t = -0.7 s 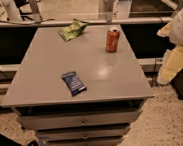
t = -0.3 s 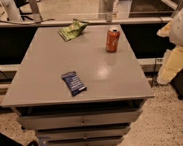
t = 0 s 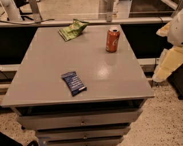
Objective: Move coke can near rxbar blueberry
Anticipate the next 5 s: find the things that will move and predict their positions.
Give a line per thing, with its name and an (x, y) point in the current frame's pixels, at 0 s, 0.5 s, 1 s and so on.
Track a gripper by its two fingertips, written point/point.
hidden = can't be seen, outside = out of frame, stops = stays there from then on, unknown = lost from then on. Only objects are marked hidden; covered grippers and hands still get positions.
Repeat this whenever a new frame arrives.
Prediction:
red coke can: (113, 40) (113, 40) (113, 40) (113, 40) (112, 40) (111, 40) (111, 39) (111, 38) (109, 38) (99, 45) (88, 51)
robot gripper with yellow fingers: (156, 79)/(157, 33) (140, 69)/(149, 32) (127, 58)/(143, 31) (117, 51)/(134, 31) (109, 47)/(124, 31) (102, 44)/(113, 31) (101, 41)/(108, 31) (102, 39)/(107, 31) (100, 39)/(105, 30) (90, 46)/(94, 36) (79, 53)/(83, 42)

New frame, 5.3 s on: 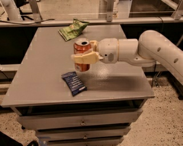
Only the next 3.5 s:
red coke can: (82, 55) (84, 57) (84, 59) (83, 61) (83, 62) (83, 63) stops
robot gripper with yellow fingers: (72, 58)/(77, 46) (74, 61)/(78, 48) (75, 63)/(78, 50) (74, 65)/(78, 52) (74, 67)/(77, 52) (75, 70)/(78, 50) (82, 75)/(85, 46) (89, 76)/(91, 45)

